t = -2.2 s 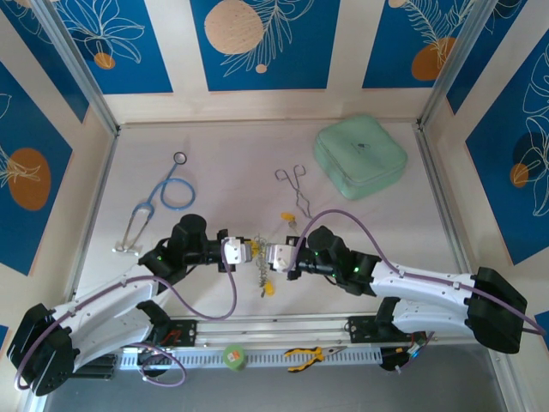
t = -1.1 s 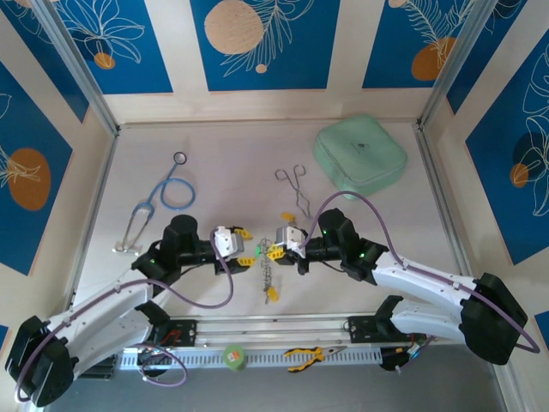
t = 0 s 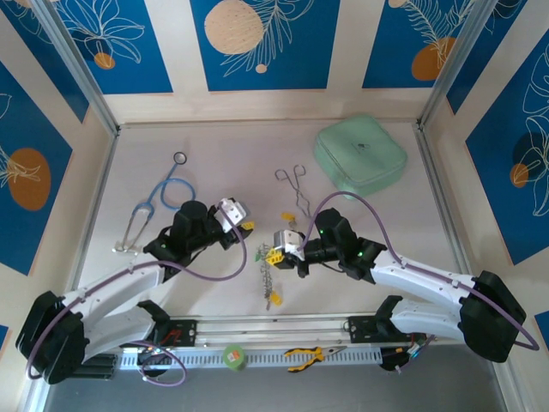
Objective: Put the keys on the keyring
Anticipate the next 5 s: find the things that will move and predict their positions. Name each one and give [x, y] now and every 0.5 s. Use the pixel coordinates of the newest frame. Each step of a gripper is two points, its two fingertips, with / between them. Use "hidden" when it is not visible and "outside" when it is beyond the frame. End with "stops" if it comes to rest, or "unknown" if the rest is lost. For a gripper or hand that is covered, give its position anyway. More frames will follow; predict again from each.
large metal keyring: [267, 270] [267, 267] [267, 265] [267, 263] [266, 262] [266, 262] [264, 262] [262, 248] [256, 233] [251, 247] [252, 252]
yellow-capped key: [274, 300] [274, 299] [274, 297] [274, 296] [275, 294] [275, 293] [273, 291] [273, 291] hidden [262, 270] [261, 260]
green-capped key: [259, 255] [260, 253] [262, 251] [262, 250] [261, 250] [260, 252] [260, 254] [259, 254] hidden [236, 254] [246, 272]
key with green tag: hidden hidden hidden hidden hidden hidden hidden hidden hidden [240, 266] [246, 276]
robot's left gripper: [242, 209]/[251, 222] [249, 239]/[250, 244] [254, 251]/[254, 256] [256, 254]/[257, 267] [259, 250]/[261, 266] [260, 248]/[261, 260] [260, 251]/[261, 255] [257, 242]/[257, 242] [250, 226]/[250, 226] [254, 234]/[254, 234] [252, 242]/[252, 242]
robot's right gripper: [268, 258]/[268, 258] [269, 254]/[269, 254] [269, 256]/[269, 255] [268, 251]/[268, 251] [267, 251]/[267, 251] [267, 251]/[267, 250] [267, 250]/[267, 250] [265, 239]/[267, 227] [260, 260]/[260, 255] [257, 247]/[259, 239] [259, 243]/[261, 236]

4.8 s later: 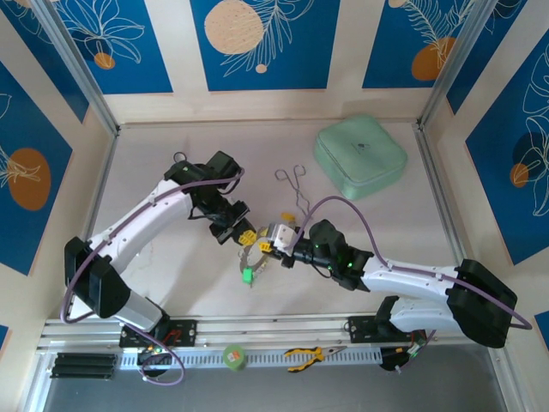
large metal keyring: [254, 252] [249, 251] [246, 257] [246, 256] [245, 257] [248, 255] [252, 253] [257, 255] [262, 256] stops
green-capped key: [248, 272] [243, 271] [242, 271] [241, 270] [242, 272] [243, 271] [249, 271] [258, 272] [265, 274] [267, 272] [272, 270]
key with green tag: [248, 277] [243, 273] [238, 285] [238, 283] [238, 284] [240, 284] [245, 285] [253, 286] [258, 287] [257, 286] [262, 288]
robot's left gripper: [253, 241]/[253, 241] [251, 246]/[251, 246] [251, 246]/[251, 246] [251, 246]/[251, 246] [252, 246]/[252, 246] [241, 247]/[252, 229] [224, 187]/[238, 193] [250, 228]/[251, 242] [256, 234]/[255, 247] [261, 245]/[261, 245] [263, 245]/[263, 245]
robot's right gripper: [260, 242]/[263, 234] [258, 244]/[259, 237] [256, 249]/[258, 241] [255, 249]/[256, 243] [252, 247]/[253, 242] [252, 242]/[252, 241] [261, 240]/[261, 240] [263, 243]/[263, 242] stops

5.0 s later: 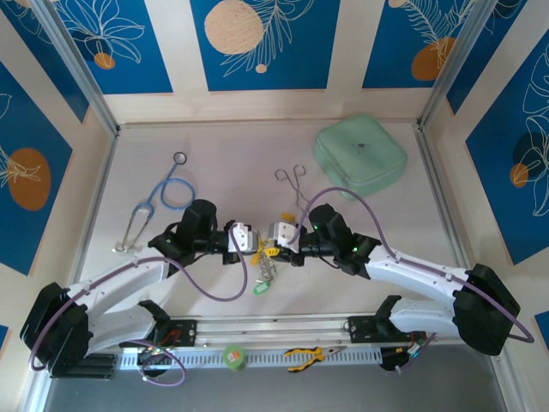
green-capped key: [272, 270] [274, 273] [274, 275] [277, 275] [278, 274] [280, 273] [280, 272] [277, 273] [278, 271] [265, 282] [280, 274]
robot's left gripper: [263, 245]/[263, 245] [263, 247]/[263, 247] [264, 248]/[264, 248] [265, 250]/[265, 250] [264, 247]/[264, 247] [267, 247]/[267, 247] [262, 241]/[263, 253] [260, 250]/[260, 254] [261, 250]/[261, 250] [263, 251]/[263, 251] [257, 230]/[262, 255]

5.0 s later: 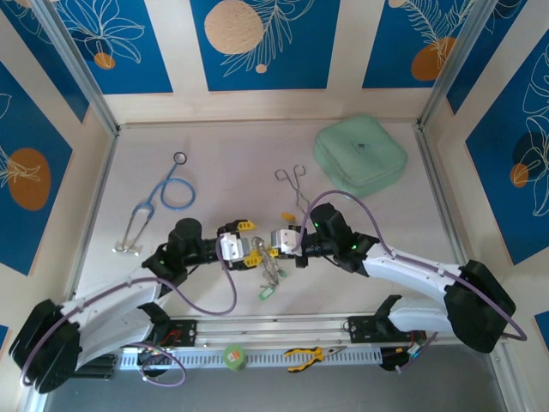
large metal keyring: [265, 261] [283, 263] [311, 268] [309, 266] [308, 266] [307, 266] [304, 266] [298, 267] [293, 267] stops
yellow-capped key: [256, 257] [269, 257] [303, 266] [301, 265] [301, 266] [300, 266] [298, 266] [295, 267] [293, 268] [289, 267] [287, 267]
yellow-capped key: [290, 220] [290, 220] [290, 220] [290, 220] [292, 221] [295, 223] [287, 226] [273, 231] [258, 235] stops
green-capped key: [280, 274] [296, 280] [310, 288] [311, 285] [312, 285] [314, 284] [310, 285] [303, 286] [295, 288] stops
key with green tag: [267, 293] [279, 294] [301, 298] [296, 297] [298, 297] [300, 297] [297, 297] [291, 298] [286, 298] stops
robot's left gripper: [257, 230]/[261, 255] [240, 203]/[257, 225] [266, 206]/[283, 210] [284, 222]/[294, 224] [288, 223]/[294, 224] [293, 221]/[293, 221] [283, 223]/[283, 223] [270, 227]/[270, 227] [245, 241]/[245, 241] [239, 239]/[249, 241] [242, 238]/[249, 239]
robot's right gripper: [269, 250]/[269, 249] [290, 252]/[290, 252] [314, 256]/[314, 256] [314, 257]/[315, 256] [314, 256]/[314, 256] [314, 256]/[314, 256] [314, 256]/[314, 256] [312, 256]/[312, 256] [297, 257]/[297, 256] stops

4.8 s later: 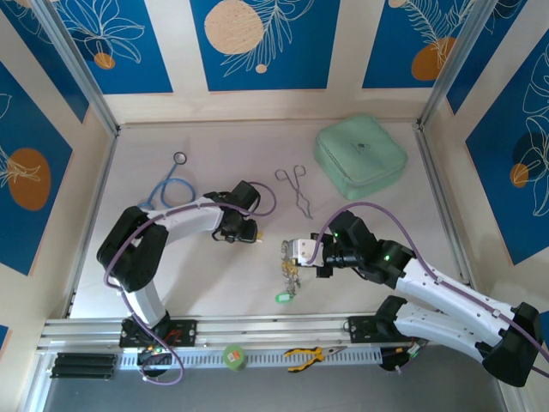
large metal keyring: [288, 266] [288, 266] [288, 266] [288, 266] [282, 268] [274, 269] [273, 266] [273, 267] [272, 267] [272, 265] [273, 262]
yellow-capped key: [287, 267] [287, 267] [287, 267] [287, 267] [283, 266] [273, 264] [268, 262] stops
yellow-capped key: [256, 236] [256, 236] [256, 236] [256, 236] hidden [263, 238] [262, 249] [264, 253] stops
green-capped key: [297, 285] [297, 285] [297, 286] [296, 286] [289, 288] [280, 289] [278, 288] [278, 289] [277, 289] [277, 287] [278, 283]
key with green tag: [284, 297] [284, 297] [283, 297] [283, 297] [277, 297] [269, 297] [269, 296] stops
robot's left gripper: [242, 237]/[250, 238] [243, 237]/[248, 238] [245, 237]/[247, 237] [246, 231]/[246, 231] [252, 218]/[252, 218] [261, 237]/[261, 237] [262, 247]/[262, 247] [264, 252]/[264, 252] stops
robot's right gripper: [294, 256]/[294, 256] [294, 257]/[294, 257] [294, 257]/[294, 257] [294, 257]/[294, 257] [284, 259]/[284, 259] [279, 259]/[279, 259] [276, 255]/[276, 255] [275, 255]/[275, 255] [274, 255]/[274, 255] [274, 255]/[274, 254] [275, 249]/[275, 248]

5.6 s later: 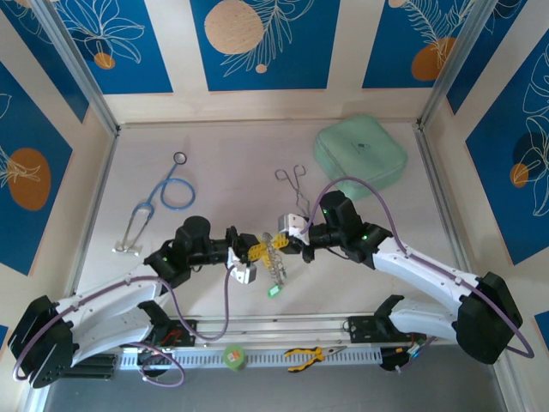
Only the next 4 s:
large metal keyring: [274, 257] [272, 255] [272, 256] [271, 259] [269, 260] [266, 252] [249, 224] [239, 236] [238, 236]
yellow-capped key: [268, 260] [269, 258] [267, 259] [264, 262] [265, 262] [262, 254] [248, 230] [234, 259] [230, 262]
yellow-capped key: [267, 247] [270, 244] [271, 244] [270, 245] [269, 245] [265, 239] [247, 215] [242, 228] [243, 233]
green-capped key: [280, 277] [277, 275] [275, 276] [273, 278] [271, 279] [267, 272] [256, 239] hidden hidden
key with green tag: [274, 290] [268, 291] [266, 292] [266, 294] [263, 295] [261, 285] [254, 250] hidden hidden
robot's left gripper: [266, 246]/[266, 248] [263, 238]/[262, 254] [258, 230]/[260, 247] [262, 240]/[263, 254] [265, 245]/[265, 249] [265, 245]/[265, 245] [246, 209]/[246, 209] [236, 218]/[236, 218] [236, 223]/[236, 223]
robot's right gripper: [274, 244]/[274, 243] [272, 242]/[272, 241] [271, 246]/[271, 246] [270, 247]/[270, 247] [270, 247]/[270, 247] [270, 247]/[271, 240] [262, 254]/[263, 247] [244, 250]/[249, 237] [240, 242]/[245, 234]

